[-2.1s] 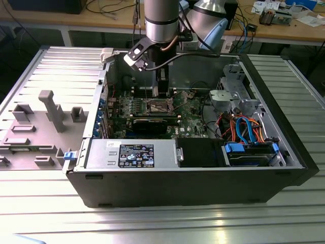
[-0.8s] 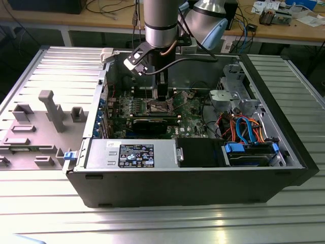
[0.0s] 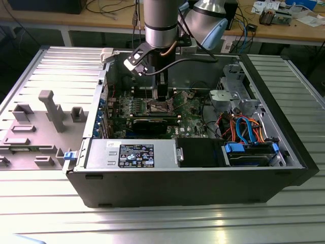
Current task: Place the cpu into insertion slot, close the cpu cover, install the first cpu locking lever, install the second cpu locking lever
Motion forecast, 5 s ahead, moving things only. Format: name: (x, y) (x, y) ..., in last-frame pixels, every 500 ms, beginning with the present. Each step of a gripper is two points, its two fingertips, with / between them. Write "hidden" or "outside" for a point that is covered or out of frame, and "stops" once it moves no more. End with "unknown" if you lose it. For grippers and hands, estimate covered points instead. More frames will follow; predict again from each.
square silver CPU: (160, 97) (160, 99) (159, 101) (159, 102) (159, 103) stops
gripper: (161, 103)/(160, 93) (161, 105)/(160, 95) (161, 106)/(160, 96) (160, 109)/(159, 99) (160, 111)/(159, 101) (160, 111)/(159, 101) (160, 111)/(159, 101) (160, 111)/(159, 102) stops

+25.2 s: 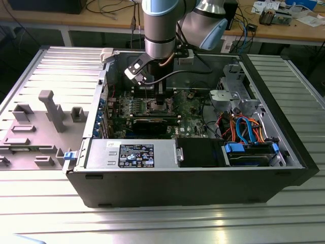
gripper: (160, 108)/(160, 102) (160, 106)/(160, 105) (160, 105)/(160, 105) (160, 105)/(160, 105) (160, 105)/(160, 105) (159, 105)/(159, 105) (159, 103)/(159, 103) stops

